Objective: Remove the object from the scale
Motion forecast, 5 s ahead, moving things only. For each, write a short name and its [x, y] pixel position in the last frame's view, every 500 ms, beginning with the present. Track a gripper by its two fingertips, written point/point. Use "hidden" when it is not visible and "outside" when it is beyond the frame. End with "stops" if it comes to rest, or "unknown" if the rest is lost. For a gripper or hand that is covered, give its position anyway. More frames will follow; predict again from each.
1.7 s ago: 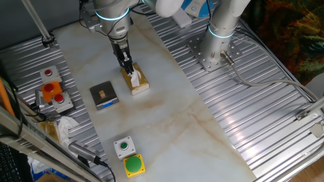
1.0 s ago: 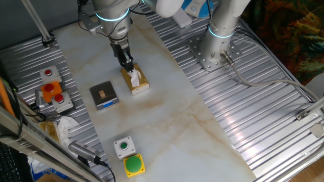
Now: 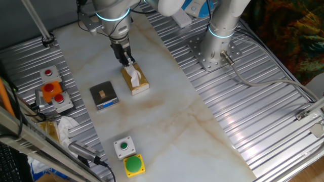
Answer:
gripper: [126, 67]/[126, 67] [126, 66]/[126, 66] [123, 68]/[123, 68] [115, 76]/[115, 76] [110, 83]/[110, 83] [107, 88]/[107, 88] [105, 90]/[105, 90] [106, 90]/[104, 88] [107, 95]/[100, 87] [105, 96]/[101, 90] [104, 97]/[100, 91]

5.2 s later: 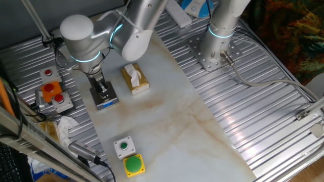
small wooden block: [102, 94] [102, 94] [102, 94] [101, 93] [99, 91] [98, 87] [101, 83] [106, 85] [112, 93] [119, 102] [125, 111]
gripper: [104, 97]/[100, 91] [103, 96]/[100, 93] [102, 95]/[100, 93] [101, 94]/[99, 92] [99, 91]/[98, 89] [99, 88]/[97, 86] [103, 82]/[101, 80] [106, 85]/[104, 82] [113, 94]/[111, 92] [119, 104]/[118, 101] [126, 112]/[124, 109]

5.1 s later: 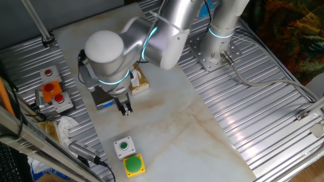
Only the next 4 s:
small wooden block: [126, 113] [128, 117] [129, 119] [128, 119] [126, 118] stops
gripper: [126, 112]/[125, 109] [128, 117]/[126, 114] [128, 119]/[127, 116] [128, 119]/[127, 116] [129, 121]/[126, 114] [129, 119]/[125, 111] [126, 115]/[124, 111] [121, 108]/[119, 104] [116, 99]/[115, 98]

